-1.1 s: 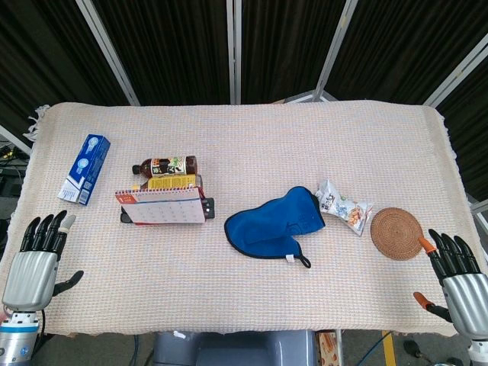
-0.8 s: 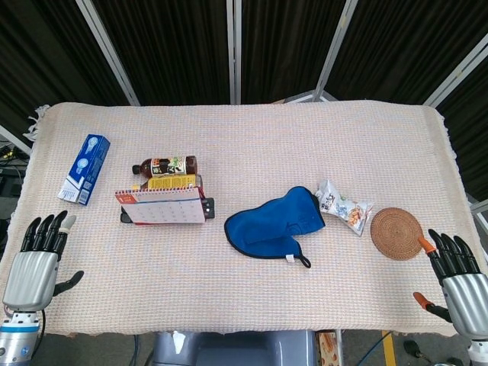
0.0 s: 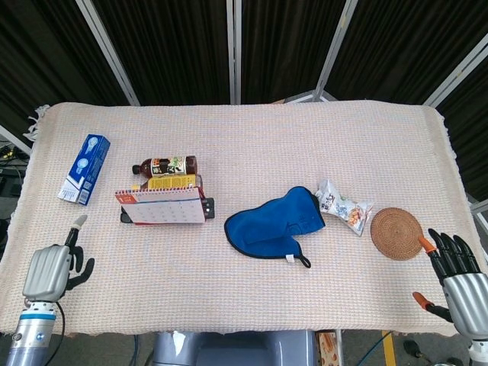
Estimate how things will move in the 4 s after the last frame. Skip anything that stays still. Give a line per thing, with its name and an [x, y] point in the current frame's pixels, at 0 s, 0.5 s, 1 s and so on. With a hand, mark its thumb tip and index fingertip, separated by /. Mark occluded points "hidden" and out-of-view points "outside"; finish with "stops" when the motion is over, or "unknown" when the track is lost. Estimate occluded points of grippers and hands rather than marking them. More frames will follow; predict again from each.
spiral desk calendar: [162, 206] [162, 206] [162, 206] [162, 206] [163, 207] [163, 205] [156, 188] [159, 178] [162, 191]
left hand: [92, 259]/[85, 216] [125, 256]/[124, 220] [134, 257]/[127, 227] [134, 254]/[128, 223] [144, 248]/[139, 218] [157, 239]/[150, 210] [151, 222]/[148, 181] [143, 226]/[145, 172] [142, 227]/[144, 173]

